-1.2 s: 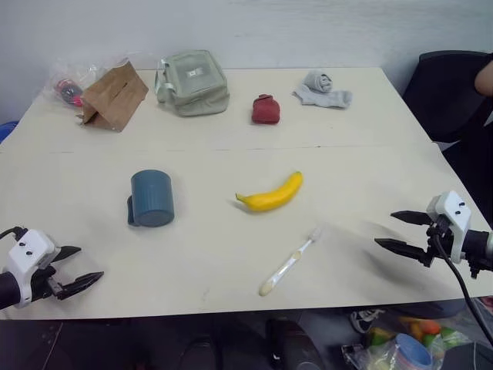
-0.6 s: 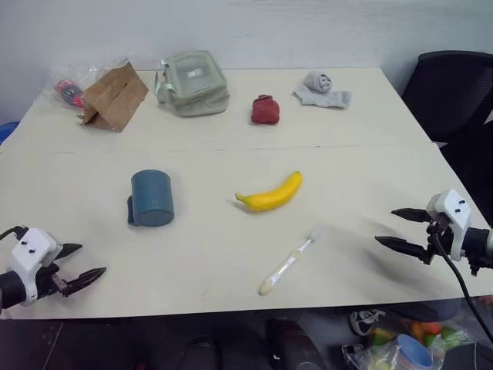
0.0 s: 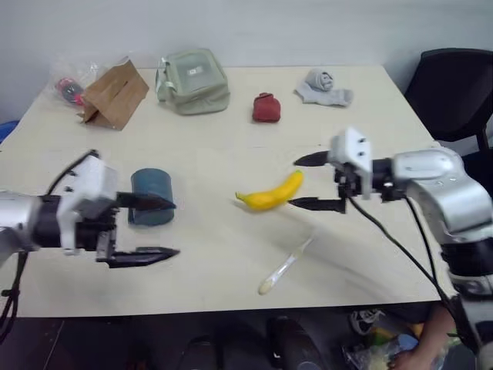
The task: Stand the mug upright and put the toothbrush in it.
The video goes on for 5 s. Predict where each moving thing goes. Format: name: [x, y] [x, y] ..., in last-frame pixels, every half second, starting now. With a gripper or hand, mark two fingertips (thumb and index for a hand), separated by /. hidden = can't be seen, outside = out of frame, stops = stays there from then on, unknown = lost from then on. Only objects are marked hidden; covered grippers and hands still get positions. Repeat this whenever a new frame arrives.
blue mug: [151, 198] [151, 198] [151, 198] [151, 198] [151, 198] [155, 195] [159, 192] [165, 193] [172, 194] [216, 169] [256, 171]
yellow banana: [272, 195] [274, 195] [278, 194] [352, 196] [419, 215] [429, 221] [438, 227] [447, 232] [451, 235] [456, 237] hidden
white and yellow toothbrush: [290, 260] [290, 260] [290, 260] [290, 260] [290, 260] [295, 259] [299, 259] [300, 259] [302, 260] [307, 261] [307, 261]
left gripper: [176, 206]/[180, 251] [186, 207]/[187, 255] [180, 199]/[183, 246] [191, 194]/[194, 239] [202, 192]/[205, 234] [177, 195]/[178, 222] [152, 198]/[151, 210] [147, 197]/[145, 204] [155, 192]/[151, 203] [197, 159]/[195, 171] [233, 154]/[234, 164]
right gripper: [293, 163]/[287, 201] [272, 171]/[268, 202] [270, 182]/[266, 204] [337, 185]/[329, 200] [401, 200]/[388, 212] [370, 189]/[364, 216] [339, 179]/[340, 220] [329, 176]/[330, 222] [336, 183]/[333, 225] [349, 184]/[334, 217] [354, 184]/[332, 211]
human hand on the left: [391, 360]/[390, 368] outside outside outside [391, 331]/[397, 343] [404, 336]/[411, 348] [417, 342]/[424, 353] [421, 346]/[429, 357] [411, 346]/[419, 357] [404, 349]/[413, 362] outside

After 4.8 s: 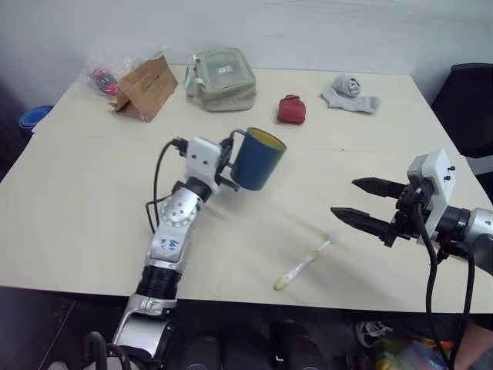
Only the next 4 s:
blue mug: [257, 159] [254, 190] [253, 191] [246, 191] stops
white and yellow toothbrush: [307, 261] [307, 261] [306, 261] [302, 260] [295, 257] [287, 251] [323, 202] [293, 130] [233, 122]
left gripper: [233, 139]/[233, 150] [232, 176]/[235, 186] [195, 182]/[213, 206] [215, 197]/[208, 237] [223, 187]/[213, 229] [222, 183]/[213, 224] [200, 165]/[200, 202] [167, 146]/[178, 178] [154, 145]/[169, 175]
right gripper: [352, 182]/[330, 209] [357, 188]/[335, 214] [354, 206]/[328, 221] [332, 247]/[304, 244] [297, 242]/[290, 238] [292, 240]/[287, 237] [325, 199]/[319, 198] [294, 126]/[286, 126] [235, 117]/[226, 120]

